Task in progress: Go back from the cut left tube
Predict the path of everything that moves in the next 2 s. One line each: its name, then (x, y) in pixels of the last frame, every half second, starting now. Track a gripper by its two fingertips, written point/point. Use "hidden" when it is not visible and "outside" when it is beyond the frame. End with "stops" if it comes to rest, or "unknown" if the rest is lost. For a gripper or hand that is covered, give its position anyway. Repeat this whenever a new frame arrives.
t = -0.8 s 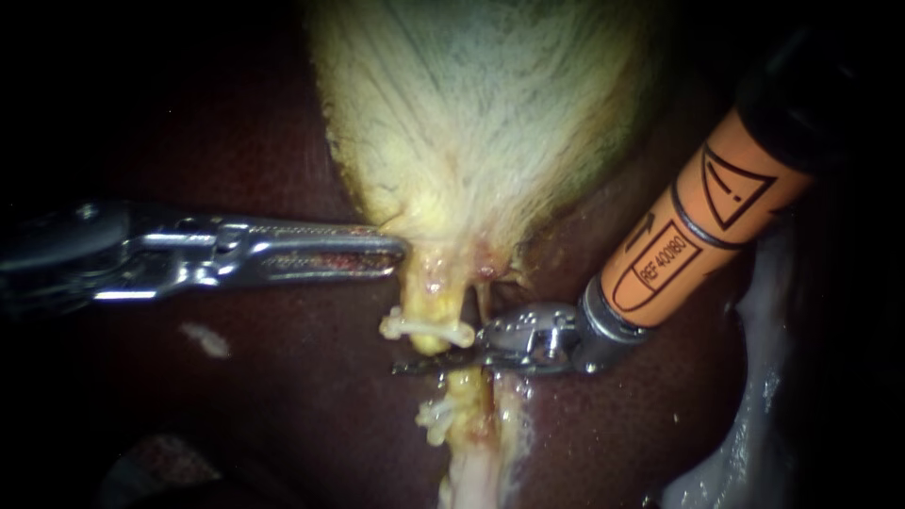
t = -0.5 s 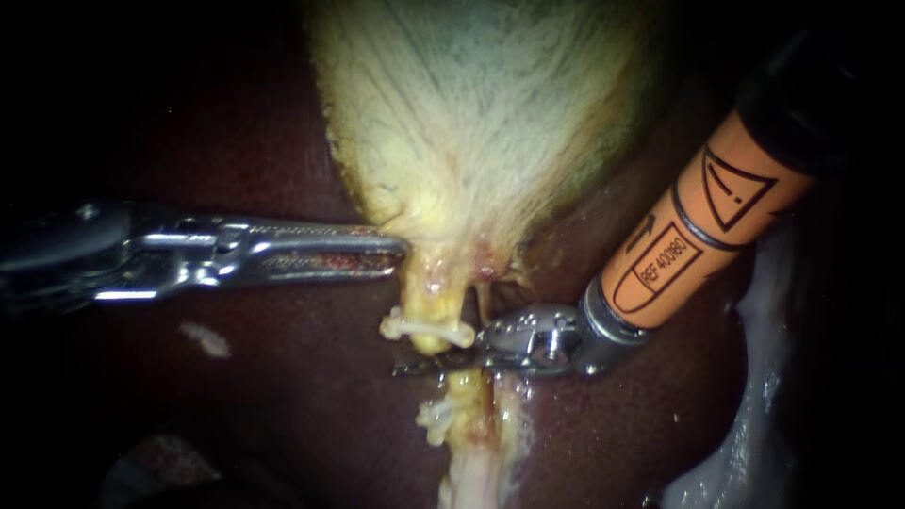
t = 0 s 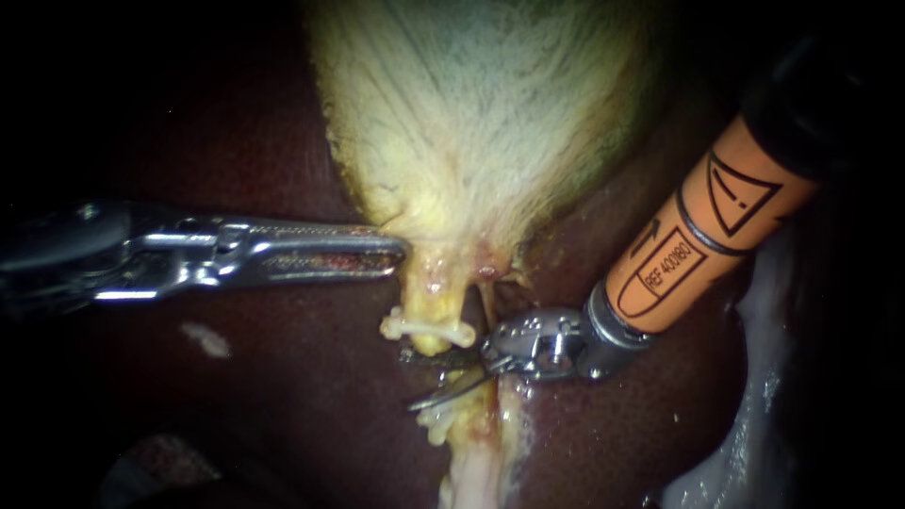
right gripper (scissors): (402, 358)/(409, 410) (418, 389)/(445, 448) (479, 370)/(510, 437) (561, 295)/(580, 370) (571, 266)/(587, 345)

